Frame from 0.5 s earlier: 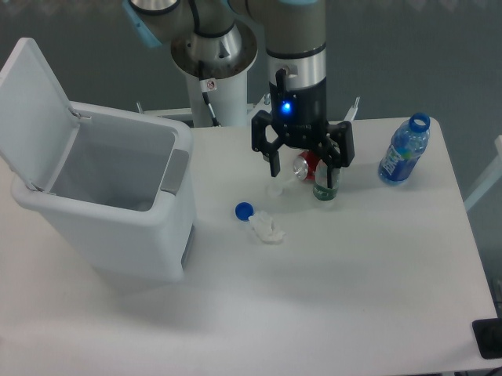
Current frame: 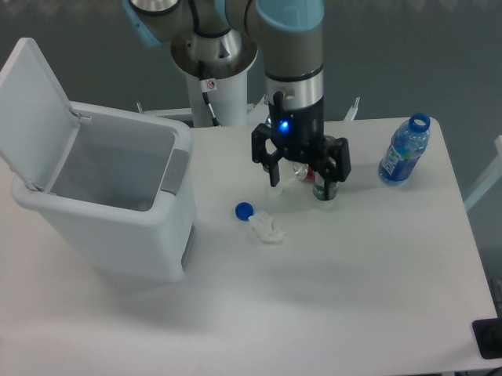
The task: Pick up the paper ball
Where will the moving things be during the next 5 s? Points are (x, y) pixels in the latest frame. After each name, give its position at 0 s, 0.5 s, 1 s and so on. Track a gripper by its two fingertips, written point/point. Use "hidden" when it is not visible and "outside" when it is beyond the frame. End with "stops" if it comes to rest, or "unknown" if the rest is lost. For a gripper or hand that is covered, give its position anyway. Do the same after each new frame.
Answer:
white crumpled paper ball: (267, 228) (267, 228) (267, 228) (267, 228) (267, 228) (267, 228) (267, 229) (268, 231) (277, 236) (293, 234) (303, 228)
gripper: (330, 195)/(280, 183) (306, 204)/(262, 189) (290, 220)/(255, 198) (290, 233)/(257, 210) (291, 235)/(259, 214) (292, 241)/(259, 220) (288, 244)/(256, 225) (276, 238)/(268, 233) (274, 236)/(274, 236) (295, 238)/(295, 238) (298, 215)/(298, 215)

